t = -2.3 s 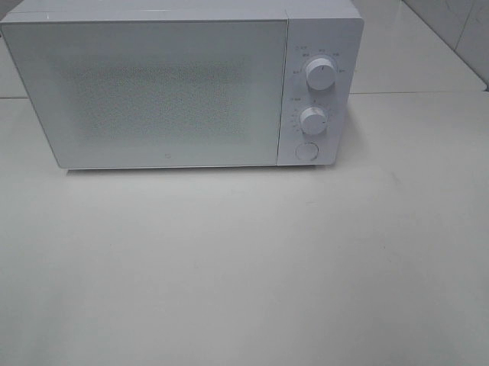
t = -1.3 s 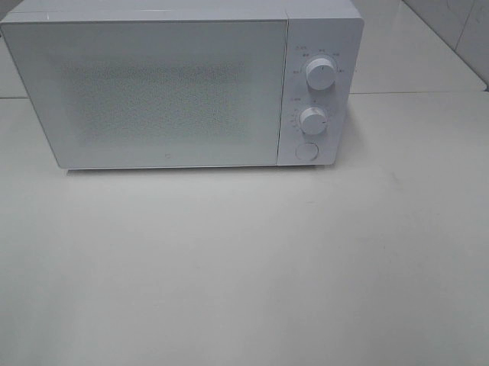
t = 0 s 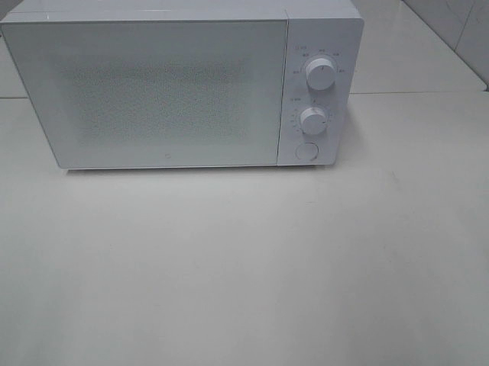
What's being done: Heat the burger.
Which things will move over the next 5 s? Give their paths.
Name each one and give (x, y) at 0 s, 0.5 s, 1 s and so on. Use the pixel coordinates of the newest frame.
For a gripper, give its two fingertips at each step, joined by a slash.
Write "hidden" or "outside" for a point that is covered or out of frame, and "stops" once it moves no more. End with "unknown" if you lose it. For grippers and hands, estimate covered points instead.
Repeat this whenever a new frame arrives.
black robot gripper: outside outside outside (443, 62)/(449, 62) (401, 98)/(407, 98) (342, 126)/(347, 126) (308, 145)/(313, 145) (319, 148)/(323, 151) (323, 158)/(325, 163) (313, 167)/(314, 172) (310, 156)/(311, 161)

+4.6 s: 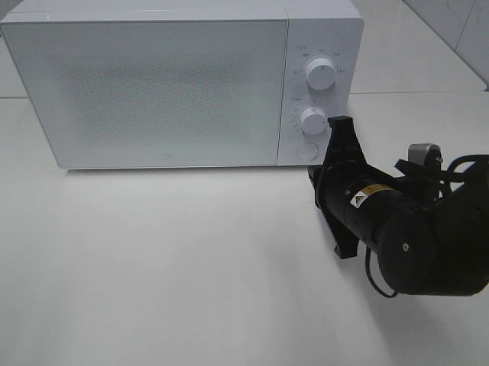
white microwave door: (156, 95) (156, 95) (156, 95) (156, 95) (156, 95) (152, 109) (115, 146) (86, 169) (78, 174) stops
black robot gripper: (311, 169)/(312, 174) (309, 153)/(310, 158) (301, 147)/(302, 153) (306, 148)/(307, 153) (305, 148)/(305, 153) (304, 147)/(305, 152) (304, 147)/(305, 152) (304, 143)/(305, 148) (300, 141)/(301, 146) (289, 149)/(293, 153) (290, 193)/(296, 194)

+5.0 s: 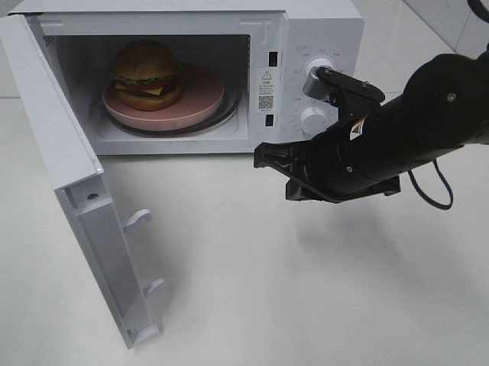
black robot gripper: (290, 193)/(296, 194) (319, 201)/(327, 201) (325, 196)/(326, 191) (326, 181)/(325, 175) (295, 170)/(293, 165) (266, 167)/(260, 147) (223, 154)/(214, 114) (196, 146)/(191, 96) (182, 141)/(180, 90) (181, 134)/(180, 90) (189, 128)/(189, 96)

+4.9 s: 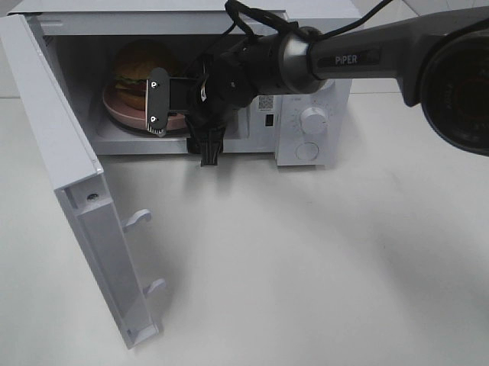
pink plate: (164, 96) (170, 102) (175, 106) (179, 110) (183, 115) (183, 121) (198, 131) (220, 137) (255, 137) (301, 138) (367, 140)
burger: (147, 75) (156, 79) (161, 83) (164, 88) (167, 92) (162, 100) (177, 106) (199, 108) (234, 102) (280, 96) (346, 93)
black robot gripper: (189, 131)/(188, 91) (191, 120)/(190, 107) (195, 119)/(194, 112) (201, 121)/(199, 115) (207, 125)/(204, 118) (216, 135)/(212, 128) (236, 147)/(232, 140) (263, 158)/(259, 150) (304, 169)/(301, 160) (352, 185)/(347, 177) (413, 195)/(406, 186)

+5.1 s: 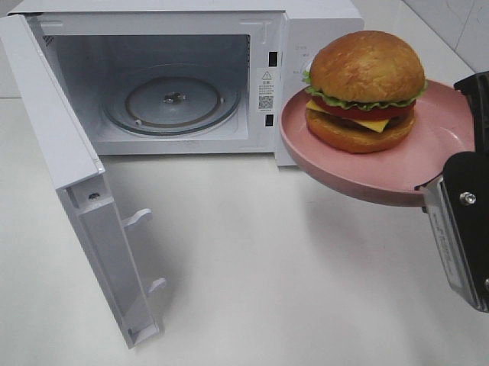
pink plate: (386, 141) (474, 130) hidden hidden hidden hidden hidden hidden (487, 265) stops
burger: (364, 92) (463, 84) hidden hidden hidden hidden hidden hidden (487, 233) stops
black robot gripper: (430, 197)/(423, 188) (487, 171)/(487, 161) outside outside outside (468, 278)/(470, 268) (454, 274)/(464, 262) (436, 270)/(457, 254) (422, 266)/(451, 248) outside outside

